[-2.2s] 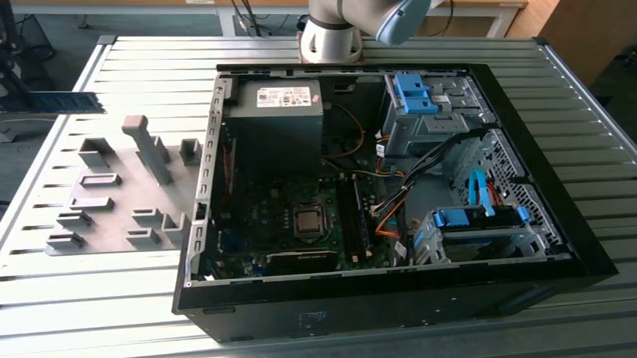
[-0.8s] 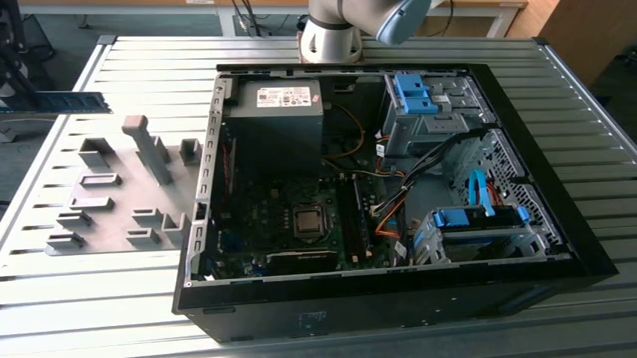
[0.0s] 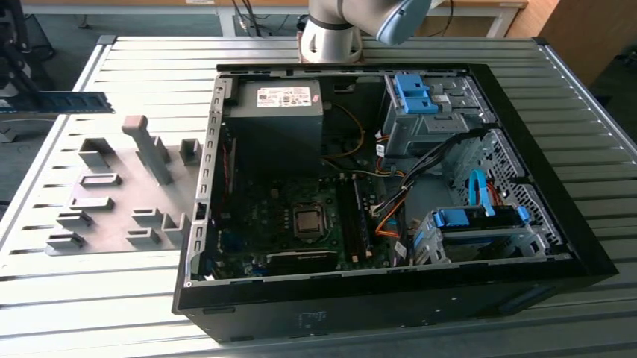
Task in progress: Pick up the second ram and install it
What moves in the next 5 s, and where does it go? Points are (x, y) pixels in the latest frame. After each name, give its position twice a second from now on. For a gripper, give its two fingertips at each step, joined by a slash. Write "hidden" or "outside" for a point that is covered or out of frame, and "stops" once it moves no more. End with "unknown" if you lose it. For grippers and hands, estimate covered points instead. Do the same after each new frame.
blue RAM stick: (38, 102) (40, 102) (43, 102) (45, 102) (48, 102) (51, 102) (54, 102) (56, 102) (59, 102) (62, 102) (64, 102)
gripper: (41, 111)/(39, 114) (43, 111)/(41, 114) (45, 111)/(44, 114) (48, 111)/(46, 114) (51, 111)/(49, 114) (53, 111)/(52, 114) (56, 111)/(54, 114) (59, 111)/(57, 114) (61, 111)/(60, 114) (64, 111)/(63, 114) (67, 111)/(65, 114)

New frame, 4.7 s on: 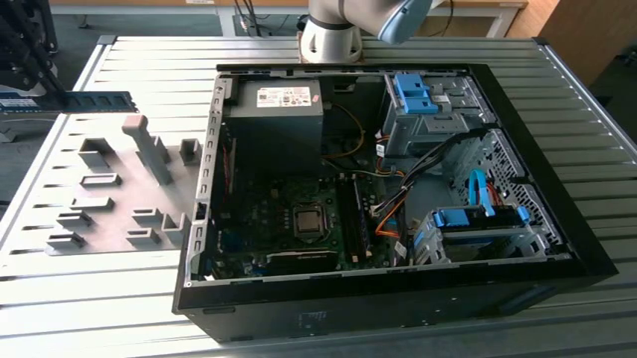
blue RAM stick: (63, 102) (65, 102) (68, 102) (70, 102) (73, 101) (75, 101) (77, 101) (80, 101) (83, 101) (87, 101) (91, 101)
gripper: (65, 111)/(64, 114) (68, 111)/(66, 114) (70, 111)/(69, 113) (73, 111)/(71, 114) (75, 111)/(73, 113) (77, 111)/(75, 113) (79, 111)/(77, 113) (81, 111)/(80, 113) (85, 111)/(83, 113) (88, 111)/(87, 113) (92, 111)/(90, 113)

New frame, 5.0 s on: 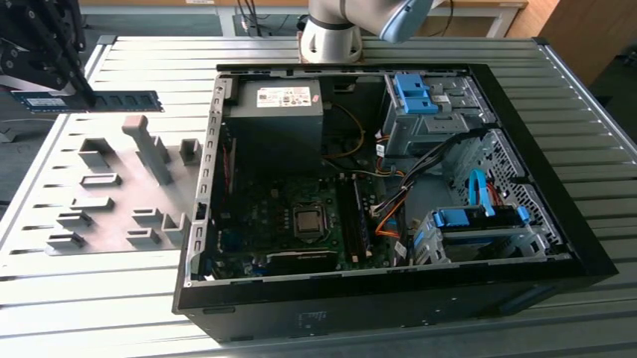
blue RAM stick: (91, 101) (94, 101) (97, 101) (101, 101) (102, 101) (105, 101) (109, 101) (112, 100) (117, 100) (121, 100) (126, 100)
gripper: (92, 111)/(90, 113) (95, 111)/(94, 113) (98, 111)/(97, 113) (101, 111)/(100, 113) (103, 111)/(102, 113) (106, 110)/(105, 113) (109, 110)/(108, 113) (113, 110)/(111, 113) (117, 110)/(116, 113) (122, 110)/(121, 113) (126, 110)/(125, 113)

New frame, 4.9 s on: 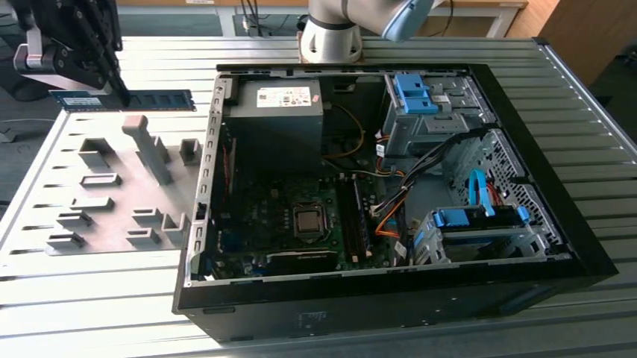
blue RAM stick: (125, 100) (130, 100) (134, 100) (138, 100) (144, 100) (149, 100) (154, 100) (159, 99) (164, 99) (169, 99) (173, 99)
gripper: (125, 110)/(124, 113) (129, 110)/(128, 113) (133, 110)/(132, 113) (138, 110)/(137, 113) (144, 110)/(143, 113) (150, 110)/(149, 112) (153, 110)/(153, 112) (157, 110)/(156, 112) (161, 110)/(160, 112) (165, 110)/(164, 112) (169, 110)/(168, 112)

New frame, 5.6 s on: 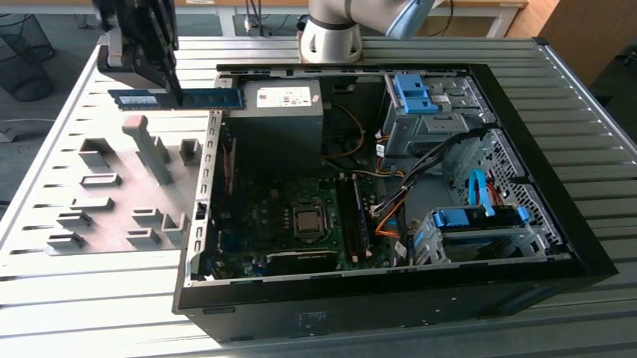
blue RAM stick: (179, 99) (199, 99) (218, 99) (239, 98) (262, 98) (285, 98) (306, 97) (325, 97) (344, 97) (363, 97) (368, 97)
gripper: (177, 109)/(177, 112) (194, 109)/(193, 112) (214, 109)/(214, 112) (235, 109)/(235, 111) (256, 109)/(256, 111) (277, 109)/(277, 111) (298, 109)/(298, 112) (318, 109)/(318, 112) (338, 109)/(338, 112) (356, 109)/(356, 111) (357, 109)/(358, 111)

